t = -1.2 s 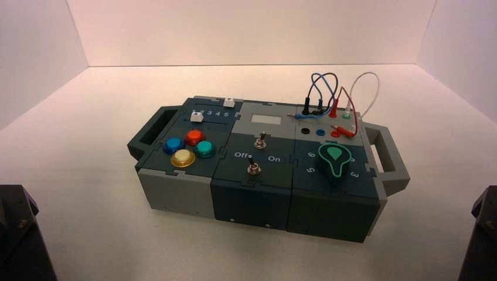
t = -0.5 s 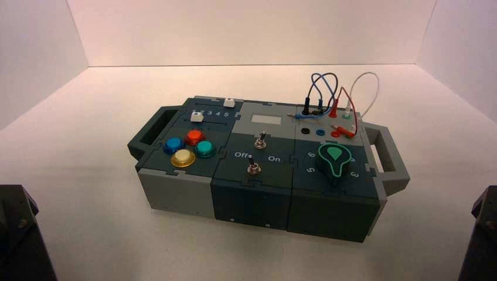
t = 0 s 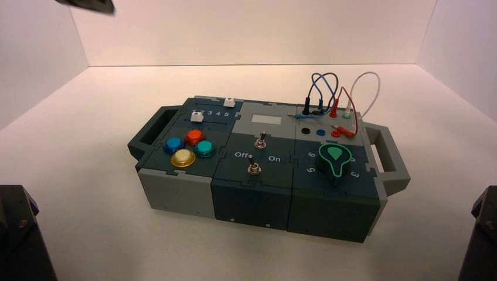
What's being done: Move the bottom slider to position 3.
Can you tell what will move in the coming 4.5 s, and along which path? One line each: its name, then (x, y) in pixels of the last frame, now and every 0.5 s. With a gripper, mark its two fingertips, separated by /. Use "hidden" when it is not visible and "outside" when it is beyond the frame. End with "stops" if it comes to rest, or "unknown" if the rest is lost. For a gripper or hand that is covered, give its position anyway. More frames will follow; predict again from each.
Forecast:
robot's left gripper: outside (149, 74)/(149, 74) (175, 108)/(176, 108) (182, 98)/(182, 98) (187, 104)/(187, 104) (194, 110)/(194, 110) (195, 113)/(195, 113) (199, 116)/(199, 116) (202, 117)/(202, 117) (204, 117)/(204, 117)
robot's right gripper: outside (312, 59)/(312, 59) (306, 63)/(306, 63) (307, 49)/(307, 49) stops

